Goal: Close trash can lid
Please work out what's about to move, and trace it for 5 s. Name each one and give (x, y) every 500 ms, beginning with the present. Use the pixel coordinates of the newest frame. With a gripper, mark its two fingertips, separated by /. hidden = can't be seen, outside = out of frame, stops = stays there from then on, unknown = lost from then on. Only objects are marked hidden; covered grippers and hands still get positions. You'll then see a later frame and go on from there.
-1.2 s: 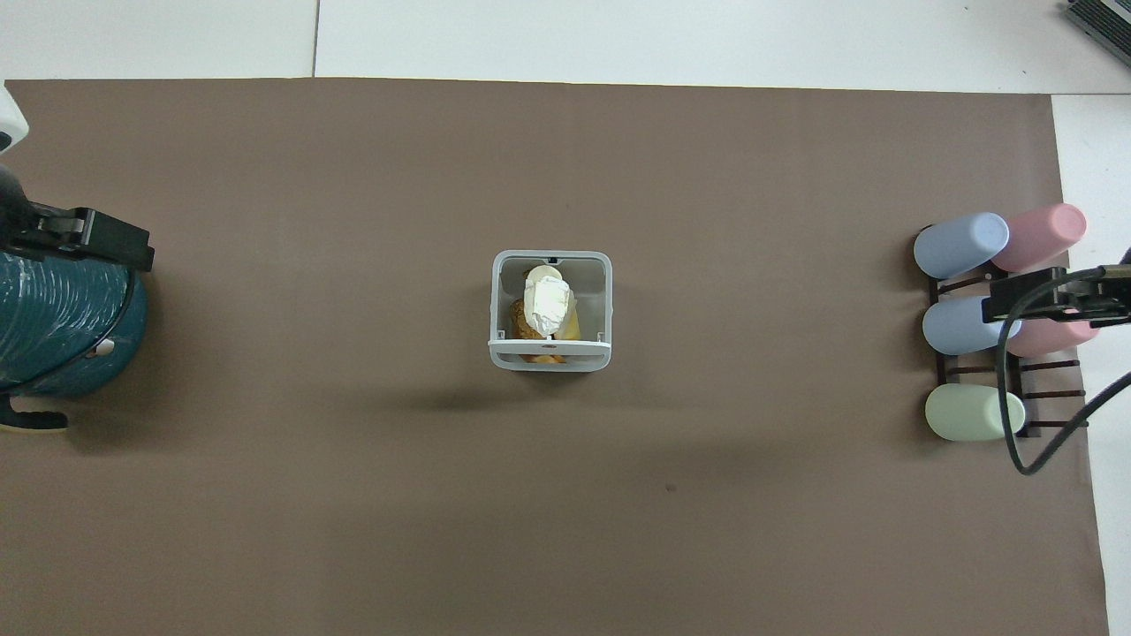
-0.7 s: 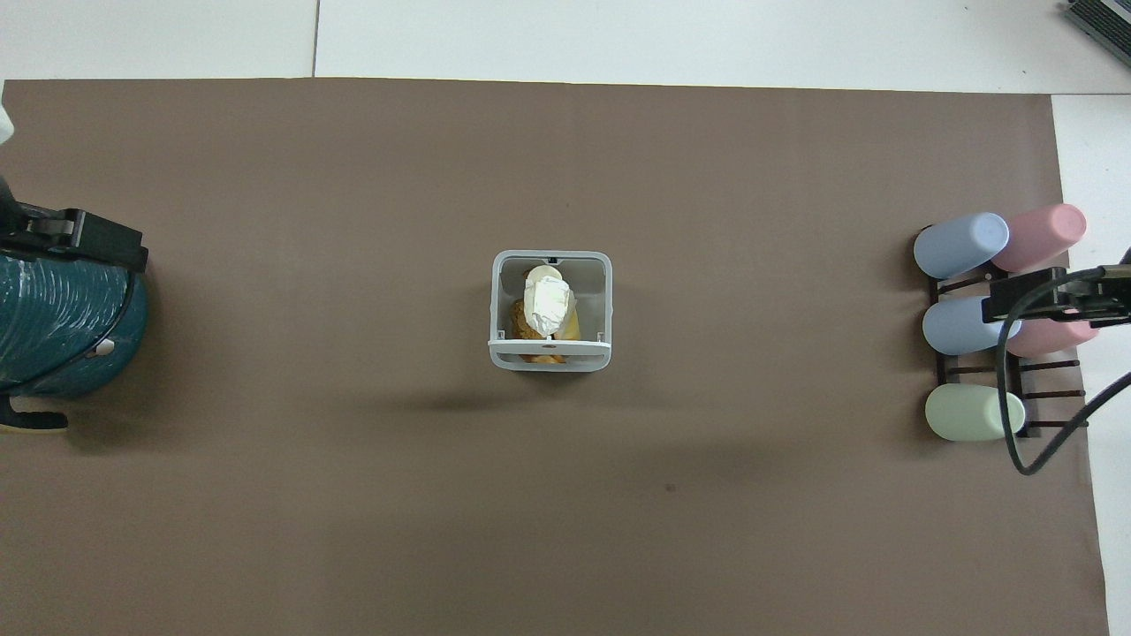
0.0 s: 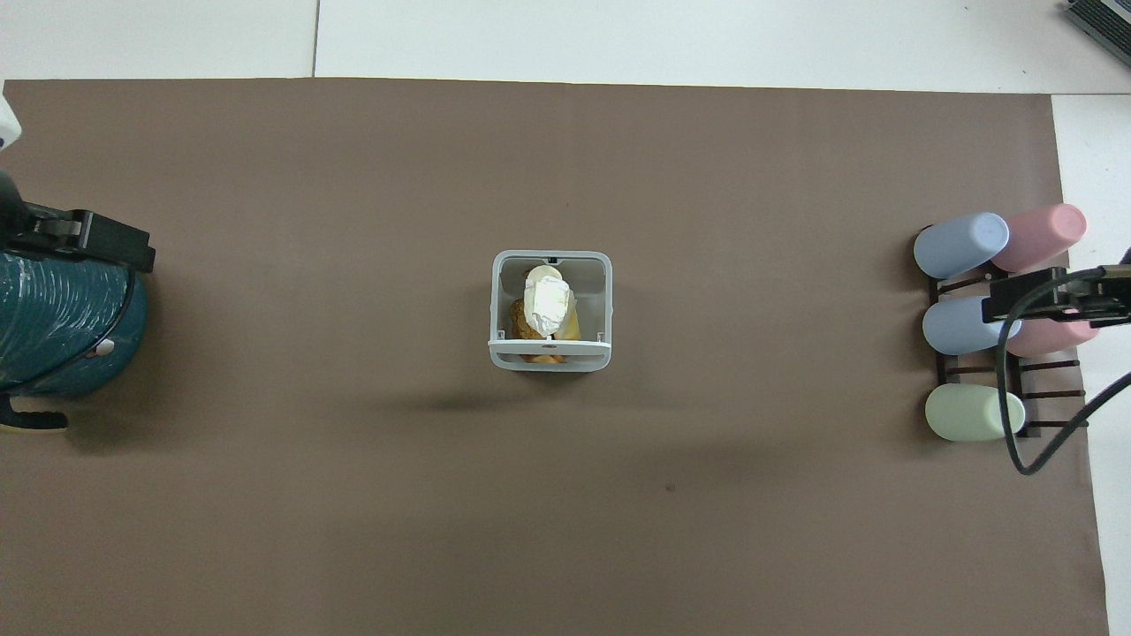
white trash can lid: (550, 348) (550, 348) (550, 348) (550, 348) (550, 348) (550, 348) (550, 346) (550, 340) (551, 328) (551, 320) (551, 312)
robot's left gripper: (139, 255)/(36, 244) (201, 258)/(97, 251) (365, 291)/(283, 301) (443, 325)/(419, 331) (488, 355)/(486, 355) (534, 371)/(532, 372) (549, 345)/(547, 346) (549, 309)/(547, 310) (549, 277)/(548, 278) (543, 264)/(541, 265) (546, 257)/(545, 258)

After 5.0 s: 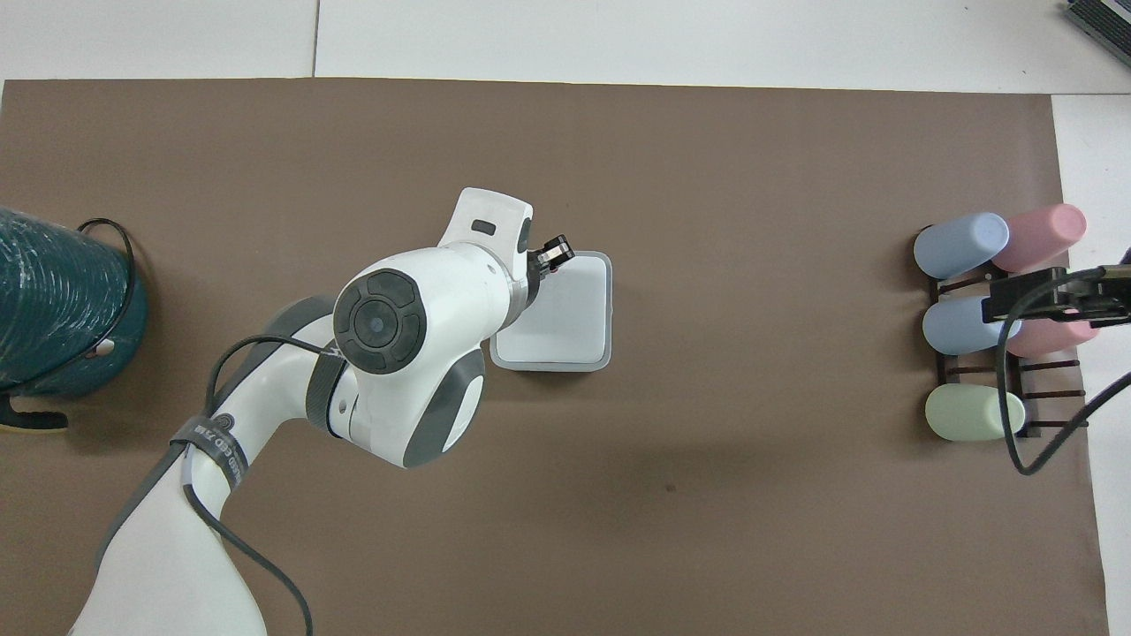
robot's left gripper: (546, 257)/(545, 257) (548, 257)/(546, 258) (549, 257)/(547, 258) (547, 261)/(545, 262) (427, 240)/(424, 241) (206, 233)/(202, 234) (165, 249)/(126, 251) (187, 247)/(83, 250) (186, 241)/(83, 244) (190, 224)/(88, 227) (192, 225)/(89, 228)

